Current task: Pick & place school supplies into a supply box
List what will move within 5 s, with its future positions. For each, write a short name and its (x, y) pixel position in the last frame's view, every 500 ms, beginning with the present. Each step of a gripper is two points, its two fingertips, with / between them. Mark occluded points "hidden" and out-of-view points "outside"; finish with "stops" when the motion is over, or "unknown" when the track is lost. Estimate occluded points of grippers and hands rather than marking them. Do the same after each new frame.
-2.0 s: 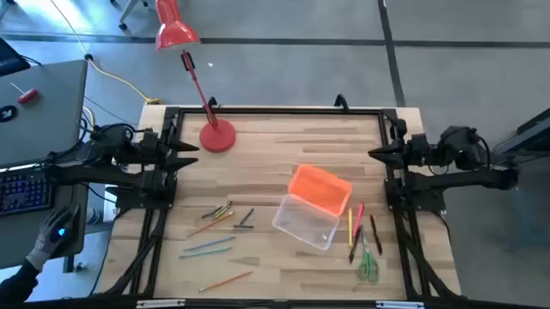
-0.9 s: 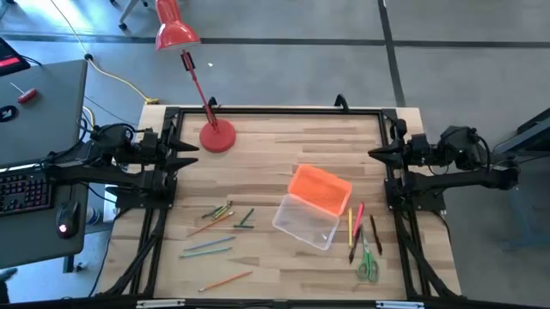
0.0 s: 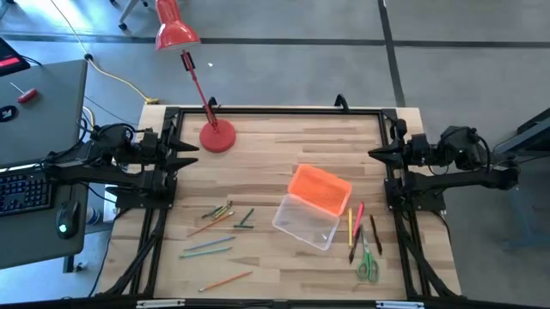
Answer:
robot's left gripper: (201, 150)/(199, 161) (201, 150)/(199, 161) (201, 150)/(199, 161) (201, 150)/(200, 161) (201, 150)/(199, 162) (201, 154)/(199, 163) (200, 142)/(200, 151) (197, 126)/(200, 135) (196, 121)/(200, 130) (197, 120)/(202, 128) (218, 133)/(221, 142)
robot's right gripper: (367, 154)/(367, 154) (367, 154)/(367, 154) (367, 154)/(367, 154) (367, 154)/(367, 154) (367, 154)/(367, 154) (368, 154)/(368, 154) (370, 151)/(370, 151) (370, 151)/(370, 151) (377, 134)/(377, 134) (380, 129)/(380, 129) (376, 129)/(376, 129)

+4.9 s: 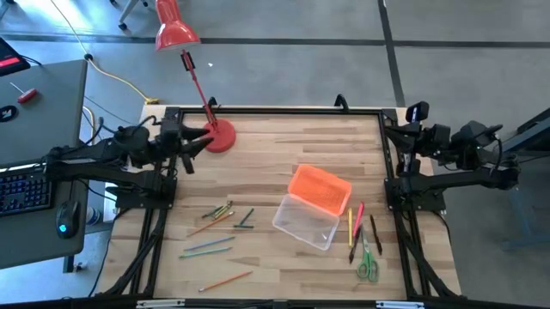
olive yellow crayon: (223, 209) hidden hidden hidden hidden hidden hidden (231, 218) stops
orange pencil: (211, 224) (211, 224) (211, 224) (211, 224) (211, 224) (211, 225) (214, 230) (216, 234) stops
robot's left gripper: (212, 131)/(216, 140) (225, 175)/(228, 183) (213, 204)/(217, 211) (206, 205)/(210, 213) (206, 206)/(211, 213) (208, 207)/(212, 213) (208, 205)/(213, 212) (213, 205)/(213, 205) (226, 195)/(226, 196) (259, 196)/(259, 197) (261, 197)/(262, 202)
robot's right gripper: (379, 129)/(379, 129) (357, 140)/(357, 140) (352, 135)/(352, 135) stops

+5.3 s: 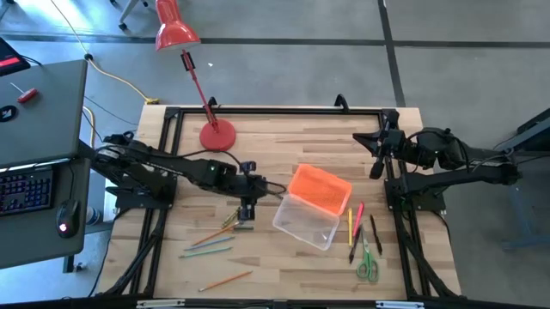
black crayon: (275, 193) (277, 187) (279, 185) (280, 182) (281, 179) (282, 177) (283, 173) (286, 179) (291, 205) (302, 208) (306, 208)
robot's left gripper: (261, 189)/(261, 195) (249, 166)/(249, 172) (266, 165)/(266, 170) (283, 177)/(282, 181) (281, 176)/(280, 180) (281, 178)/(280, 181) (283, 173)/(282, 175) (284, 182)/(283, 184) (291, 206)/(290, 208) (306, 213)/(305, 215) (306, 206)/(305, 211)
robot's right gripper: (351, 136)/(351, 136) (351, 135)/(351, 135) (347, 136)/(347, 136) (343, 152)/(343, 152) (343, 150)/(343, 150) (343, 150)/(343, 150) (343, 150)/(343, 150) (343, 150)/(343, 150) (344, 147)/(344, 147) stops

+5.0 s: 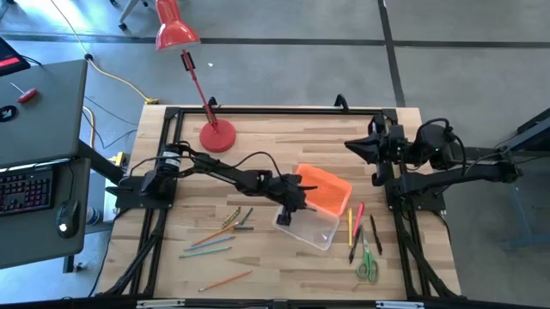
clear supply box with orange lid: (312, 207) (315, 191) (308, 176) (303, 170) stops
black crayon: (306, 208) (297, 209) (289, 197) (284, 191) stops
robot's left gripper: (306, 206)/(305, 211) (304, 183)/(304, 191) (293, 166)/(293, 171) (290, 163)/(291, 168) (293, 166)/(295, 171) (294, 163)/(295, 168) (291, 158)/(292, 164) (290, 158)/(292, 164) (282, 150)/(283, 156) (264, 135)/(266, 142) (249, 132)/(251, 139)
robot's right gripper: (346, 143)/(346, 143) (348, 135)/(348, 135) (347, 135)/(347, 135) (340, 146)/(340, 146) (329, 186)/(329, 182) (348, 219)/(346, 215) (352, 229)/(350, 224) (347, 234)/(344, 230) (336, 233)/(335, 231) (310, 212)/(310, 211) (280, 174)/(280, 174)

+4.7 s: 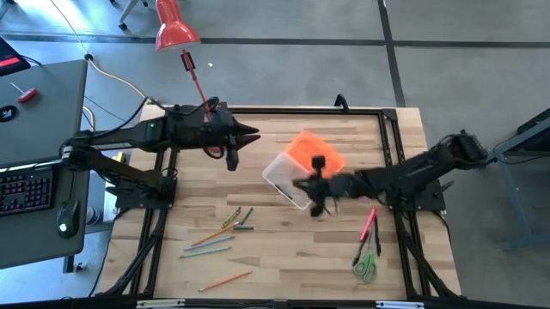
robot's left gripper: (258, 131)/(260, 137) (245, 132)/(248, 138) (227, 155)/(231, 160) (224, 164)/(228, 169) (227, 162)/(231, 166) (228, 164)/(231, 169) (228, 164)/(232, 169) (228, 171)/(231, 176) (229, 170)/(232, 174) (224, 183)/(227, 187) (227, 211)/(229, 215)
robot's right gripper: (291, 182)/(291, 181) (279, 168)/(280, 167) (275, 165)/(277, 161) (262, 203)/(259, 197) (251, 217)/(248, 212) (248, 222)/(245, 218) (251, 220)/(250, 219) (269, 201)/(269, 200) (285, 171)/(285, 171) (287, 176)/(287, 173) (274, 174)/(274, 169)

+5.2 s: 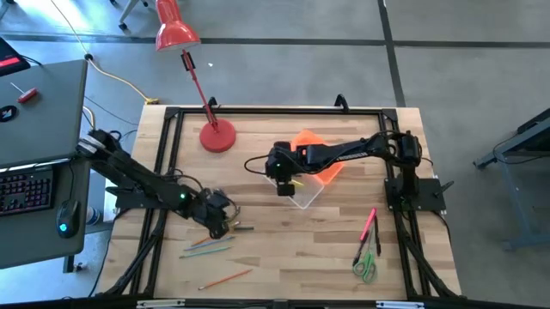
light green crayon: (230, 217) (230, 217) hidden hidden hidden hidden hidden hidden hidden (280, 176) (280, 176)
robot's left gripper: (225, 215)/(228, 219) (226, 210)/(229, 214) (230, 197)/(232, 202) (234, 192)/(237, 196) (230, 193)/(232, 197) (239, 194)/(241, 196) (274, 179)/(274, 181) (291, 172)/(292, 175) (288, 167)/(288, 174) (236, 182)/(236, 187) (227, 216)/(228, 222)
robot's right gripper: (272, 174)/(272, 169) (271, 174)/(270, 169) (271, 175)/(270, 170) (270, 177)/(270, 172) (270, 180)/(269, 176) (272, 187)/(271, 182) (291, 188)/(290, 183) (304, 184)/(304, 179) (299, 191)/(299, 185) (299, 189)/(298, 183) (298, 186)/(298, 180)

